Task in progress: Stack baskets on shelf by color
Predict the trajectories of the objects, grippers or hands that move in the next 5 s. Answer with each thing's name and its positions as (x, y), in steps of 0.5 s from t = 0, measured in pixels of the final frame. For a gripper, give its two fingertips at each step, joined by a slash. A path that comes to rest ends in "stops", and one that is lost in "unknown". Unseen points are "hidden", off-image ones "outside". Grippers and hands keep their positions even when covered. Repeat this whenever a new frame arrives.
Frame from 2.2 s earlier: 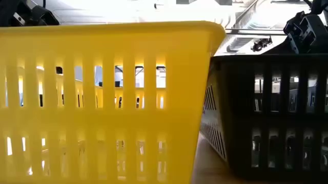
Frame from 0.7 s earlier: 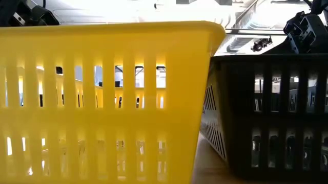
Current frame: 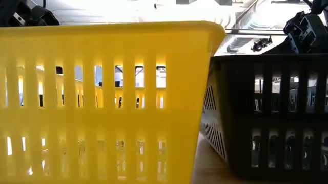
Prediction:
black slotted basket: (274, 116) (274, 116) (274, 116) (274, 116) (274, 116) (274, 116) (274, 116) (274, 116) (274, 116) (274, 116) (273, 105)
robot's right gripper: (258, 59)/(257, 62) (258, 59)/(257, 62) (258, 59)/(257, 62) (256, 23)/(255, 29) outside outside outside outside outside outside outside

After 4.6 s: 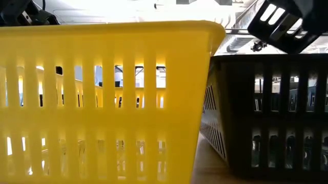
black slotted basket: (274, 116) (273, 102) (272, 88) (270, 59) (228, 18) (218, 11) (208, 14) (204, 45) hidden hidden hidden
robot's right gripper: outside outside outside outside outside outside (215, 19)/(215, 19) (208, 46)/(208, 46) (193, 61)/(193, 61) (202, 70)/(202, 70) (212, 83)/(212, 83)

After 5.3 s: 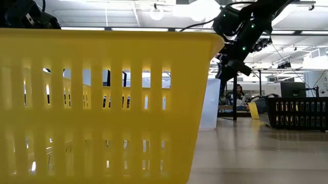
robot's left gripper: (83, 48)/(80, 39) (83, 48)/(81, 40) (84, 48)/(81, 40) (84, 48)/(81, 40) (84, 48)/(81, 40) (84, 48)/(81, 40) (84, 48)/(81, 40) (83, 48)/(81, 40) (84, 48)/(81, 40) (85, 42)/(82, 34) (86, 42)/(84, 33)
robot's right gripper: (214, 87)/(214, 87) (214, 91)/(214, 91) (214, 90)/(214, 90) (217, 95)/(217, 95) (216, 94)/(216, 94) (216, 94)/(216, 94) (217, 95)/(216, 94) (217, 93)/(216, 92) (218, 87)/(218, 86) (207, 64)/(208, 65) (201, 43)/(203, 45)

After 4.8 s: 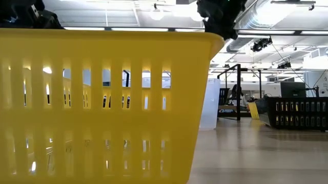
robot's left gripper: (86, 40)/(84, 30) (82, 49)/(81, 35) outside outside outside outside outside stops
robot's right gripper: (202, 51)/(204, 52) (204, 37)/(207, 39) (210, 36)/(213, 39) (223, 44)/(225, 46) (233, 48)/(234, 49) stops

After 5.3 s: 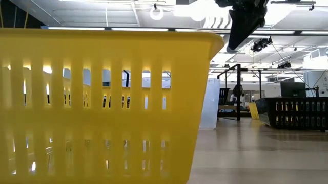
clear plastic basket: hidden (47, 14) (81, 15) (122, 25) (141, 45) (143, 71) (143, 88) (142, 95) stops
robot's left gripper: outside outside outside (123, 6)/(123, 6) (142, 38)/(142, 38) (137, 61)/(137, 61) (132, 77)/(132, 77) (132, 82)/(132, 82) (130, 90)/(130, 90) (131, 90)/(130, 90) (134, 79)/(132, 78)
robot's right gripper: (230, 48)/(232, 48) (229, 47)/(230, 48) (225, 44)/(226, 45) (214, 31)/(216, 31) (215, 34)/(218, 34) (216, 36)/(219, 36) (217, 39)/(220, 39) stops

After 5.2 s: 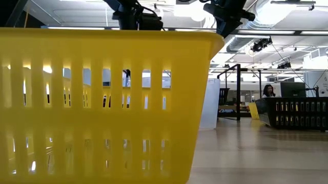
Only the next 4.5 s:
robot's left gripper: (134, 74)/(133, 73) (132, 53)/(130, 51) (122, 26)/(120, 20) (107, 8)/outside (88, 2)/outside (67, 5)/outside (70, 5)/outside stops
robot's right gripper: (217, 40)/(220, 40) (214, 38)/(217, 39) (204, 11)/(206, 15) outside outside outside outside outside outside/(96, 7) (125, 49)/(126, 87)

